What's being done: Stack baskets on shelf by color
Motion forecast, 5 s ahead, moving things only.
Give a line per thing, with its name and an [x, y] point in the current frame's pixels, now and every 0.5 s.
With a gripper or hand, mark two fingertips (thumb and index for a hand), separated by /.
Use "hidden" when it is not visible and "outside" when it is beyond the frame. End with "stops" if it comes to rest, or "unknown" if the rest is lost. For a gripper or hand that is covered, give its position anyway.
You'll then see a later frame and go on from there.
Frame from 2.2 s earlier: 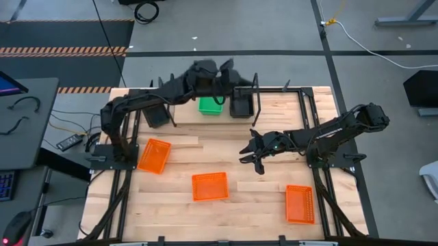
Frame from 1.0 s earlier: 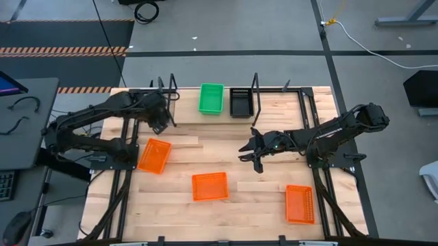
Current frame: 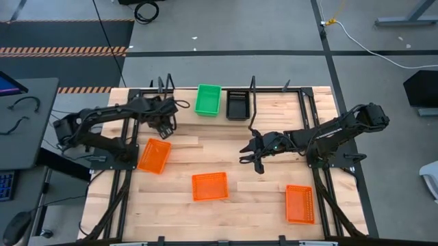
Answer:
black plastic basket: [155, 113] [155, 113] [155, 113] [155, 113] [156, 113] [157, 113] [157, 113] [151, 108] [145, 103] [155, 88] [186, 75]
robot's left gripper: [160, 121]/[164, 127] [150, 117]/[154, 122] [145, 118]/[149, 122] [140, 107]/[146, 109] [145, 112]/[150, 113] [144, 114]/[149, 114] [146, 118]/[151, 118] [147, 117]/[148, 116] [144, 106]/[145, 106] [135, 81]/[135, 81] [160, 63]/[161, 63]

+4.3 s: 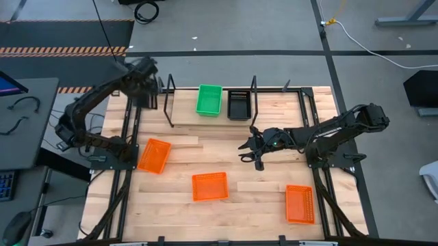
black plastic basket: [144, 93] [176, 79] [207, 68] [236, 86] [239, 94] [238, 98] [237, 100] [237, 100] [237, 100] [236, 98] [236, 96]
robot's left gripper: [137, 92]/[138, 92] [147, 61]/[147, 61] [196, 68]/[196, 68] [223, 85]/[224, 85] [227, 93]/[228, 93] [227, 95]/[229, 96] [222, 92]/[227, 95] [228, 85]/[230, 90] [237, 82]/[239, 88] [218, 69]/[220, 76] [217, 76]/[219, 82]
robot's right gripper: [238, 155]/[238, 149] [238, 155]/[238, 149] [244, 140]/[245, 134] [258, 124]/[260, 118] [257, 132]/[259, 126] [257, 133]/[259, 127] [258, 132]/[259, 126] [248, 125]/[250, 119] [237, 118]/[238, 111] [230, 115]/[232, 108] [230, 110]/[232, 104]

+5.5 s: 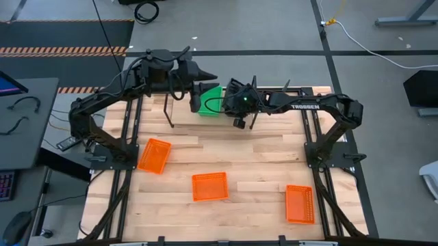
robot's left gripper: [217, 77]/[218, 84] [216, 80]/[217, 86] [216, 84]/[217, 90] [216, 84]/[217, 90] [197, 85]/[200, 90] [168, 106]/[171, 111] [157, 143]/[159, 148] [150, 161]/[152, 166] [147, 164]/[150, 168] [150, 169]/[152, 174] [146, 172]/[147, 177]
robot's right gripper: [230, 110]/[231, 108] [234, 105]/[234, 105] [235, 112]/[235, 112] [234, 113]/[234, 109] [231, 118]/[232, 113] [228, 136]/[228, 131] [234, 149]/[233, 144] [237, 166]/[234, 161] stops

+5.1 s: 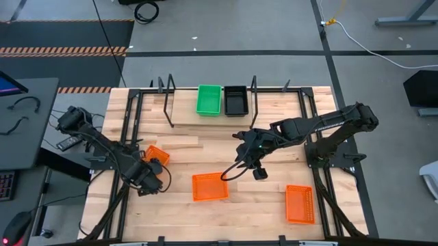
orange plastic basket: [151, 163] [151, 163] [151, 163] [167, 138] [182, 113] [188, 94] [183, 98] [183, 100] stops
robot's left gripper: [144, 172]/[145, 177] [146, 175]/[146, 184] [142, 174]/[142, 183] [162, 178]/[162, 179] [186, 139]/[186, 139] [189, 107]/[189, 107] [185, 110]/[185, 110] [187, 114]/[187, 114] [188, 112]/[189, 118] [190, 111]/[191, 119] [188, 156]/[186, 163]

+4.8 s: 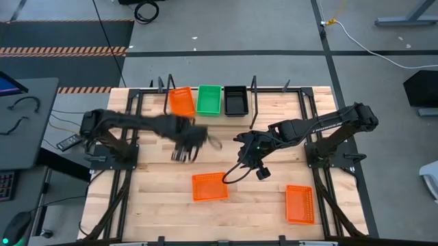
orange plastic basket: [210, 187] [210, 187] [210, 187] [211, 182] [214, 160] [206, 121] [188, 89] [185, 91] [185, 95] [183, 95] [181, 96]
robot's left gripper: [189, 139]/[187, 146] [191, 176]/[186, 183] [195, 184]/[190, 190] [198, 184]/[194, 188] [199, 171]/[198, 172] [202, 136]/[202, 136] [188, 105]/[188, 105] [184, 107]/[185, 108] [186, 109]/[186, 109] [184, 107]/[184, 107] [181, 108]/[181, 108]
robot's right gripper: [241, 169]/[238, 163] [240, 165]/[238, 160] [235, 162]/[232, 157] [236, 162]/[234, 157] [237, 159]/[235, 153] stops

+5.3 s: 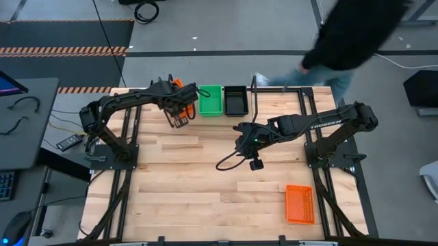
orange plastic basket: [179, 97] [180, 100] [181, 103] stops
person's hand: [300, 68]/[302, 73] [229, 42]/[231, 46] [183, 38]/[187, 41] [108, 24]/[112, 27] [48, 13]/[51, 16] outside outside outside outside outside outside
robot's left gripper: [176, 110]/[176, 110] [178, 112]/[178, 113] [179, 110]/[182, 116] [182, 115]/[185, 121] [185, 115]/[186, 120] [184, 119]/[185, 119] [184, 119]/[184, 119] [187, 119]/[187, 119] [187, 118]/[187, 121] [186, 116]/[186, 120] [197, 120]/[197, 124]

